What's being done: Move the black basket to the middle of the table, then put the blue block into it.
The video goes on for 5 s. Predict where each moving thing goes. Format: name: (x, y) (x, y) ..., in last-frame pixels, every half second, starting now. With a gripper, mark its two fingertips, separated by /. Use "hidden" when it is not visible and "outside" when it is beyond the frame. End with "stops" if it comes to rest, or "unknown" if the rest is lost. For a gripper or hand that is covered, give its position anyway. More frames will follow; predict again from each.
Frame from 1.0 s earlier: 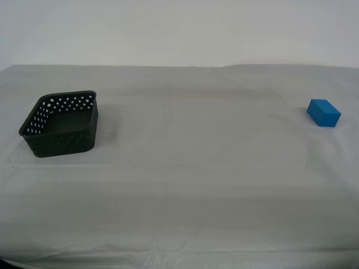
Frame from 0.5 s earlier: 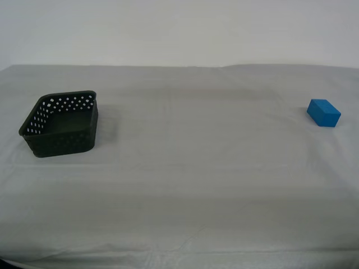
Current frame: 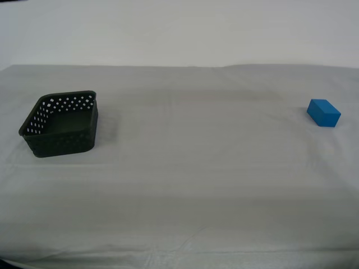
black perforated basket: (61, 124) (61, 124) (61, 124) (64, 122) (73, 116) (82, 111) (125, 77) (167, 75) (187, 91) (189, 110) (188, 119)
left gripper: outside (20, 44)/(34, 27) (23, 93)/(43, 80) (30, 122)/(51, 113) (43, 119)/(57, 112) (57, 115)/(62, 112) (100, 83)/(104, 81) (142, 80)/(146, 78) (164, 91)/(167, 90) (170, 82)/(182, 80) (177, 58)/(191, 55)

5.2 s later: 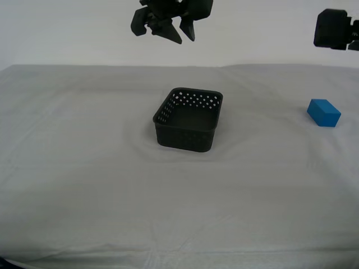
blue block: (324, 113) (324, 113) (324, 113) (323, 112) (267, 71) (224, 60) (199, 87) (194, 123) stops
left gripper: (181, 44)/(194, 41) (179, 47)/(192, 44) (179, 48)/(191, 45) (179, 47)/(192, 44) (179, 46)/(192, 43) (179, 46)/(192, 43) (179, 46)/(191, 43) (153, 43)/(165, 41) (120, 40)/(131, 38) stops
right gripper: (332, 48)/(349, 49) (311, 89)/(340, 86) (308, 111)/(334, 106) (313, 116)/(332, 112) (260, 77)/(276, 77) (218, 68)/(235, 68) (195, 67)/(215, 68) (191, 66)/(216, 69) stops

